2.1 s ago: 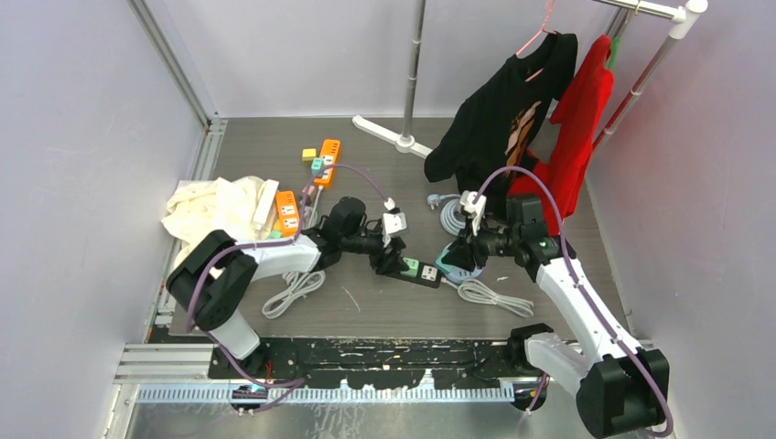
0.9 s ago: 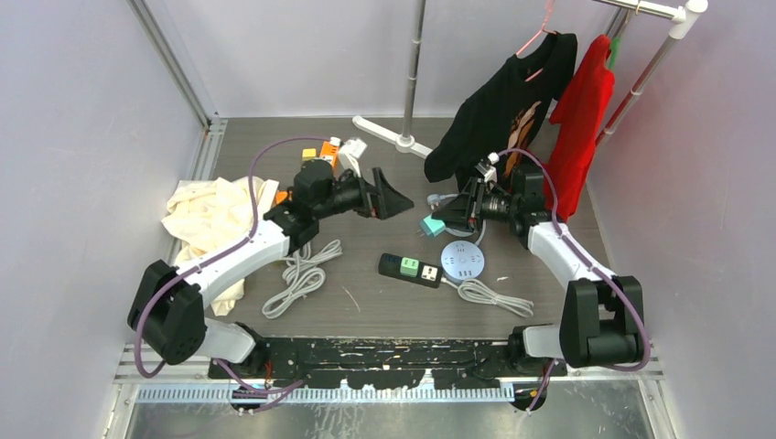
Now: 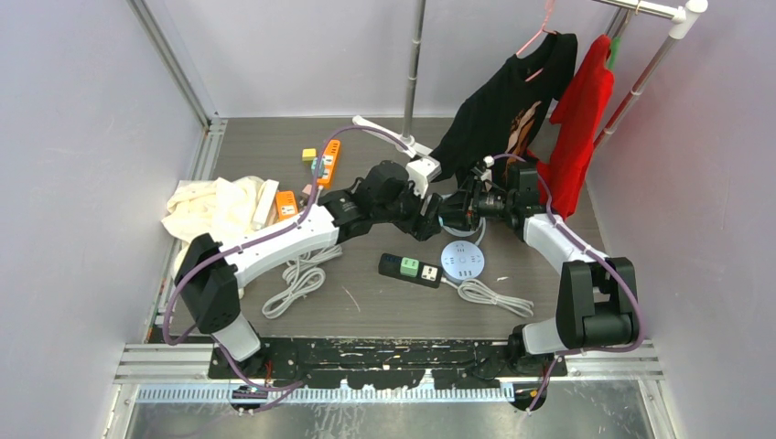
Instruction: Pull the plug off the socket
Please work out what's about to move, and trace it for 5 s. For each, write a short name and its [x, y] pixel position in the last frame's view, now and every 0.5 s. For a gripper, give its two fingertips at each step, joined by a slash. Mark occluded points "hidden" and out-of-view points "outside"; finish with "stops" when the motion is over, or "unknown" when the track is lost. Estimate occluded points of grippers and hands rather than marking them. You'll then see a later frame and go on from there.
teal plug adapter: [436, 222] [401, 221] [365, 221] [335, 225] [321, 232] stops
robot's left gripper: [422, 215]/[441, 229] [423, 219]/[435, 227] [367, 217]/[380, 217] [328, 226]/[342, 225] [313, 230]/[328, 230] [312, 232]/[327, 231] [313, 235]/[328, 233] [314, 237]/[329, 236] [312, 233]/[336, 231] [325, 211]/[349, 211] [341, 207]/[365, 218]
robot's right gripper: [430, 212]/[432, 219] [428, 206]/[434, 225] [428, 205]/[435, 225] [428, 207]/[435, 226] [428, 207]/[436, 226] [428, 208]/[436, 226] [428, 208]/[436, 226] [428, 209]/[436, 227] [428, 210]/[436, 228] [429, 222]/[440, 233] [437, 263]/[448, 237]

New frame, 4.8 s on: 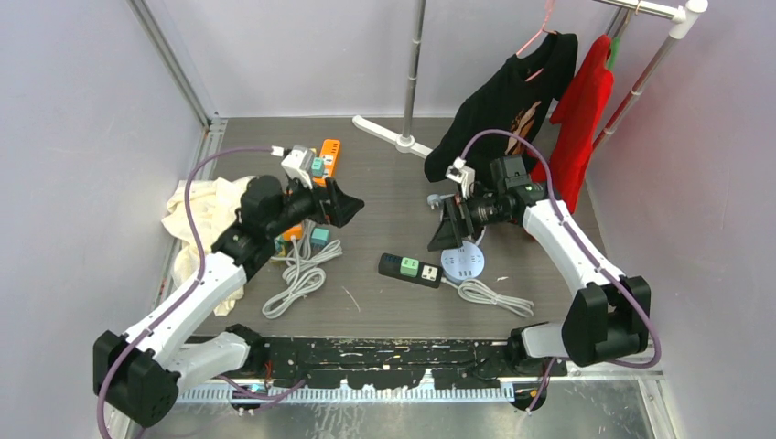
green plug adapter: [410, 266] [410, 266] [410, 266] [409, 269] [409, 272] [412, 274] [417, 272] [429, 258] [438, 247] [438, 241] [438, 238]
robot's left gripper: [335, 192]/[362, 201] [359, 230]/[378, 255] [372, 255]/[382, 286] [388, 253]/[395, 281] [401, 265]/[403, 285] [406, 269]/[407, 286] [404, 271]/[405, 288] [403, 271]/[406, 286] [397, 246]/[412, 271] [369, 210]/[391, 220] [357, 216]/[379, 220]
robot's right gripper: [429, 247]/[444, 237] [430, 287]/[426, 252] [411, 273]/[411, 254] [406, 273]/[406, 261] [406, 278]/[405, 266] [418, 279]/[417, 268] [412, 276]/[413, 266] [431, 251]/[435, 243] [442, 245]/[447, 242] [440, 236]/[445, 236] [440, 233]/[444, 236]

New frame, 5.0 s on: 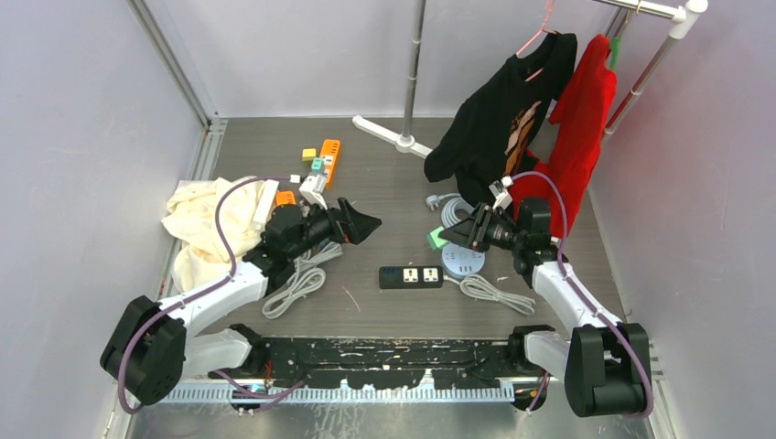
green plug adapter: [438, 238] [438, 234] [440, 234] [441, 232] [442, 233] [415, 228] hidden hidden [289, 184] stops
robot's left gripper: [357, 215]/[380, 219] [382, 204]/[406, 210] [411, 225]/[434, 247] [423, 223]/[442, 248] [435, 233]/[441, 241] [408, 232]/[418, 242] [343, 223]/[357, 226] [299, 199]/[313, 201] [282, 179]/[296, 180] [283, 185]/[296, 185] [283, 189]/[296, 188]
robot's right gripper: [440, 233]/[444, 236] [440, 229]/[444, 233] [439, 226]/[443, 232] [439, 226]/[443, 232] [440, 226]/[444, 231] [437, 220]/[449, 238] stops

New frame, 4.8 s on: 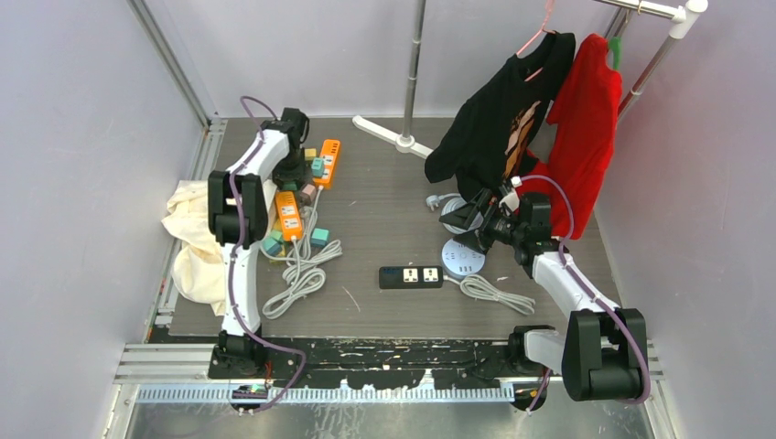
teal plug adapter: [320, 236] [320, 236] [320, 236] [320, 236] [320, 236] [320, 236] [320, 236] [320, 236] [327, 238] [344, 250] [349, 267]
orange power strip: [327, 163] [327, 163] [327, 163] [327, 163] [327, 163] [327, 163] [327, 163] [327, 163] [339, 171] [377, 196] [407, 218]
orange power strip with adapters: [289, 215] [289, 215] [289, 215] [289, 215] [289, 215] [289, 215] [289, 215] [289, 215] [292, 215] [301, 218] [306, 223]
robot's left gripper: [284, 187]/[296, 187] [283, 188]/[299, 187] [288, 172]/[308, 170] [320, 191]/[337, 187] [319, 199]/[338, 199] [317, 200]/[332, 201] [314, 197]/[323, 198] [312, 201]/[320, 203] [324, 204]/[325, 204] [374, 234]/[375, 235] [369, 250]/[380, 261]
robot's right gripper: [442, 218]/[454, 236] [442, 218]/[455, 236] [443, 217]/[455, 235] [443, 217]/[455, 234] [443, 217]/[456, 234] [443, 217]/[456, 234] [444, 216]/[456, 234] [444, 216]/[457, 234] [444, 216]/[457, 233] [444, 217]/[457, 234] [444, 238]/[464, 238]

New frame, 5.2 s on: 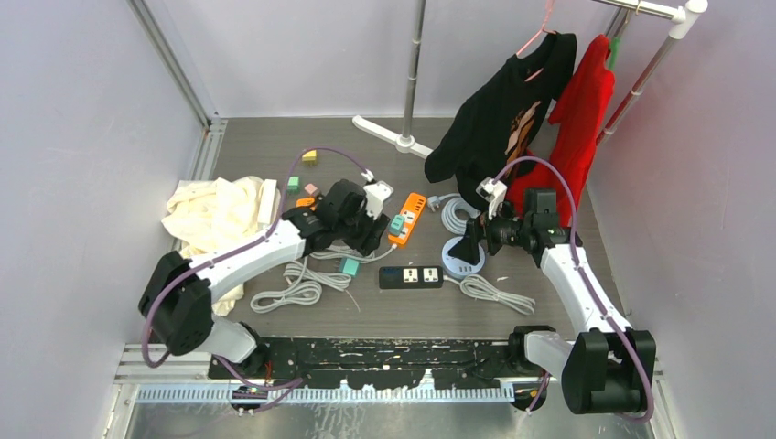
orange power strip: [407, 218] [407, 218] [407, 218] [407, 220] [407, 221] [406, 218] [426, 209] [436, 214] [441, 218] stops
teal plug adapter: [398, 223] [398, 223] [398, 226] [398, 227] [398, 227] hidden hidden [422, 221] stops
robot's left gripper: [364, 232]/[379, 244] [361, 220]/[385, 224] [383, 219]/[409, 222] [387, 223]/[402, 226] [394, 224]/[401, 226] [390, 222]/[397, 226] [405, 212]/[412, 216] [416, 215]/[422, 219] stops
robot's right gripper: [449, 251]/[467, 234] [447, 272]/[451, 240] [441, 257]/[452, 229] [439, 256]/[453, 233] [436, 254]/[452, 234] [432, 228]/[451, 229] [434, 205]/[448, 220] [432, 206]/[445, 220] [435, 208]/[441, 215] stops

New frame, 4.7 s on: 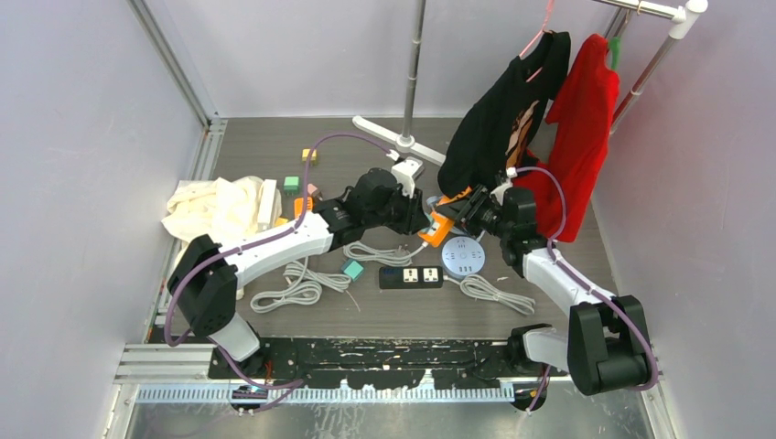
teal plug adapter: [426, 224] [425, 224] [428, 226] [427, 226] [416, 223] [381, 217] [346, 218] [324, 223] [323, 225] stops
robot's left gripper: [420, 217]/[426, 221] [417, 218]/[423, 222] [424, 219]/[431, 223] [420, 219]/[426, 222] [424, 211]/[431, 215] [379, 205]/[387, 206] [332, 218]/[340, 217] [320, 220]/[328, 219] [314, 218]/[336, 216] [326, 203]/[352, 200] [373, 208]/[391, 203]
robot's right gripper: [438, 207]/[444, 214] [437, 211]/[443, 218] [441, 211]/[446, 218] [442, 213]/[447, 220] [448, 211]/[454, 219] stops

